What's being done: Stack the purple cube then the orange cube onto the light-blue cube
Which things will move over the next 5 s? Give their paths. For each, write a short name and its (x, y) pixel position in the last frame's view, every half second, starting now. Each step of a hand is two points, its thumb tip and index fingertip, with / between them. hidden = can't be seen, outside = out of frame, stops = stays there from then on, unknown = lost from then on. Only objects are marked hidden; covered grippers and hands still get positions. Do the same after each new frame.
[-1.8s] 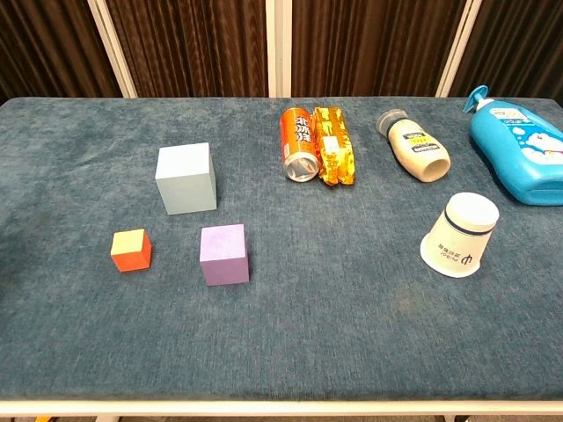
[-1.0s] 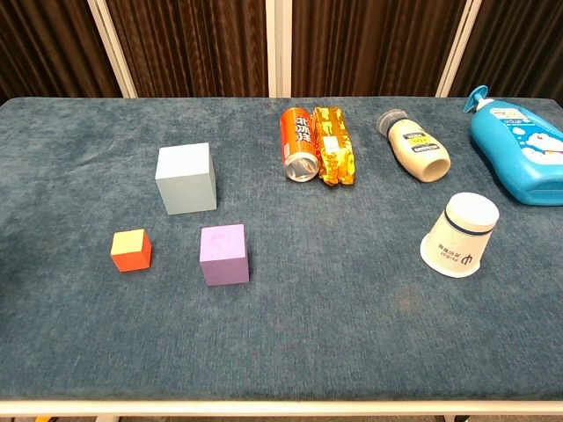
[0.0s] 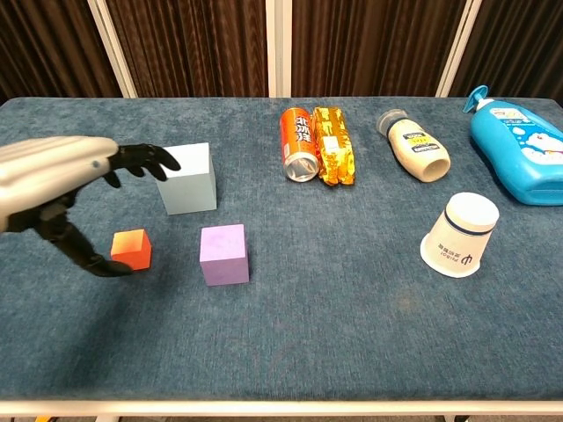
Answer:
purple cube: (224, 254) (224, 254) (224, 254) (224, 255) (222, 253) (213, 215) (209, 168) (200, 145) (190, 140) (186, 146) (180, 141)
five-fingered robot hand: (130, 270)/(179, 168) (185, 272)/(218, 174) (204, 282)/(231, 194) (215, 276)/(236, 200) (223, 268)/(238, 202) (216, 226)/(227, 165) (208, 178)/(227, 119) (198, 153)/(221, 101) (188, 146)/(210, 100) (183, 152)/(206, 107) (177, 147)/(200, 104)

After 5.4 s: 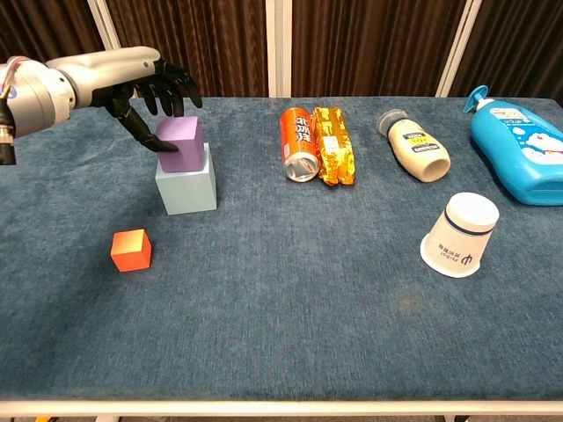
orange cube: (131, 250) (131, 250) (131, 250) (131, 250) (131, 250) (131, 250) (131, 250) (131, 250) (124, 239) (91, 169) (100, 110)
five-fingered robot hand: (177, 149)/(200, 106) (179, 149)/(199, 106) (177, 159)/(202, 101) (156, 161)/(187, 83) (83, 215)/(123, 127) (90, 254)/(123, 168) (121, 267)/(144, 190) (132, 263)/(148, 198) (129, 248)/(141, 199) (95, 178)/(112, 131) (103, 119)/(125, 72)

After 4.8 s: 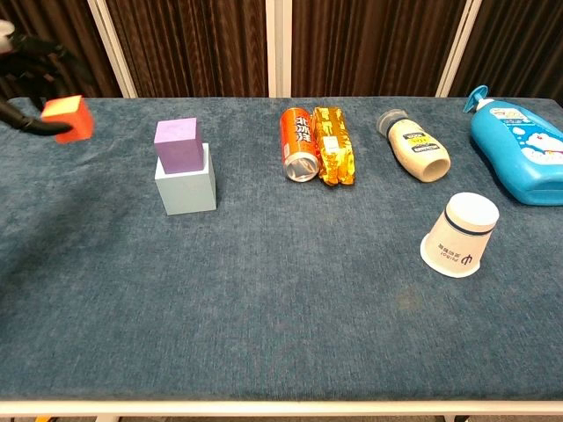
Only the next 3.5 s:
orange cube: (68, 119) (148, 98) (179, 107) (174, 112) (173, 117) stops
five-fingered robot hand: (71, 127)/(91, 81) (150, 106)/(174, 60) (181, 115)/(203, 72) (178, 121)/(197, 78) (177, 125)/(195, 83) (170, 136)/(194, 70) (92, 173)/(129, 92) outside

